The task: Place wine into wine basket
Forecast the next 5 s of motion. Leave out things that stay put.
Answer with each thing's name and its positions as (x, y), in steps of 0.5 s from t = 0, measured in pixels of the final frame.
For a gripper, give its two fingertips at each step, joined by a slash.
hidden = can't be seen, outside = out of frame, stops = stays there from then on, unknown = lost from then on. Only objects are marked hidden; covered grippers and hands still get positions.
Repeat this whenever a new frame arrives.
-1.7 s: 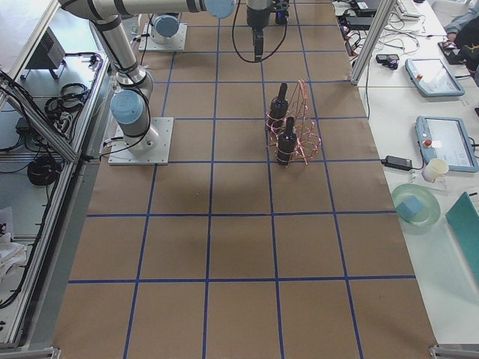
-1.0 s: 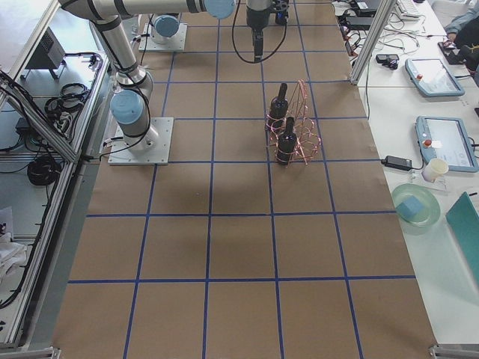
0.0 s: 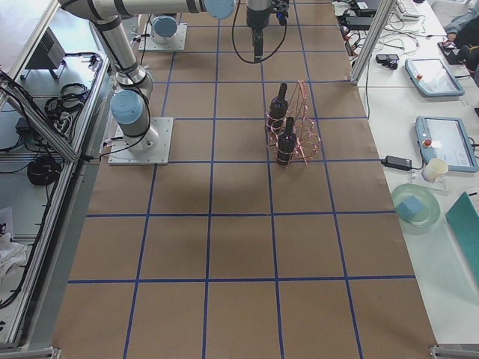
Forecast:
dark wine bottle: (280, 5) (272, 15) (264, 26) (252, 47) (249, 51) (246, 54) (244, 57) stops
robot's left gripper: outside outside (266, 0)/(267, 4) (253, 23)/(254, 27) (246, 31)/(246, 35) (246, 34)/(246, 38) (246, 35)/(245, 39) (246, 33)/(246, 40) (252, 19)/(253, 29) outside/(266, 0) outside
robot's right gripper: (256, 47)/(257, 63) (256, 47)/(257, 63) (256, 47)/(257, 63) (256, 48)/(257, 63) (256, 48)/(257, 63) (256, 48)/(257, 64) (257, 48)/(258, 63) (260, 47)/(262, 62) (260, 46)/(261, 61) (255, 31)/(253, 45) (249, 21)/(249, 33)

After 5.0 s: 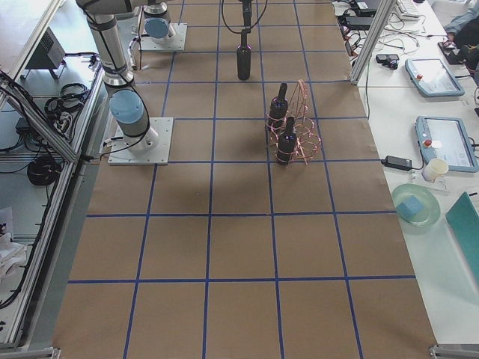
dark wine bottle: (243, 60) (243, 60) (243, 60) (243, 60) (243, 60) (243, 60) (243, 60) (243, 60) (244, 64) (245, 68) (246, 72)
robot's right gripper: (249, 21)/(249, 34) (248, 27)/(248, 38) (244, 33)/(244, 44) (244, 37)/(244, 46) (245, 38)/(246, 46) (245, 38)/(246, 46) (244, 39)/(244, 45) (243, 40)/(243, 44) (247, 33)/(247, 37) (242, 35)/(242, 40) (244, 50)/(245, 55)

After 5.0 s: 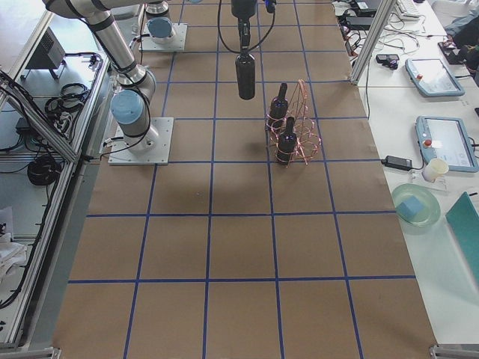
dark wine bottle: (245, 72) (257, 82) (269, 92) (278, 97) (285, 101) (286, 103) (287, 105) (287, 108) (287, 110) (286, 112) (284, 118)
robot's right gripper: (244, 49)/(244, 54) (249, 62)/(250, 68) (268, 70)/(271, 76) (280, 77)/(282, 83) (285, 79)/(288, 86) (288, 83)/(290, 89) (287, 85)/(290, 91) (287, 87)/(289, 93) (287, 90)/(290, 96) (288, 95)/(290, 102) (286, 100)/(288, 107)

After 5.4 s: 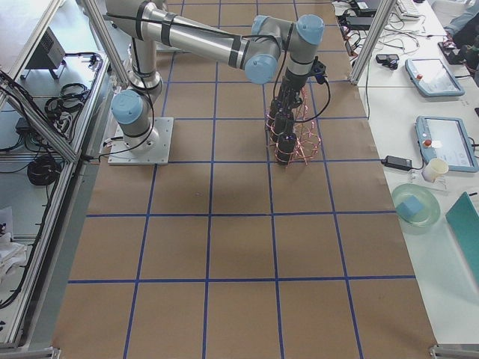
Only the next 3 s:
robot's right gripper: (285, 104)/(288, 111) (284, 108)/(286, 114) (286, 103)/(290, 113) (285, 77)/(291, 94) (272, 44)/(275, 59) (267, 44)/(269, 59) (266, 43)/(268, 57)

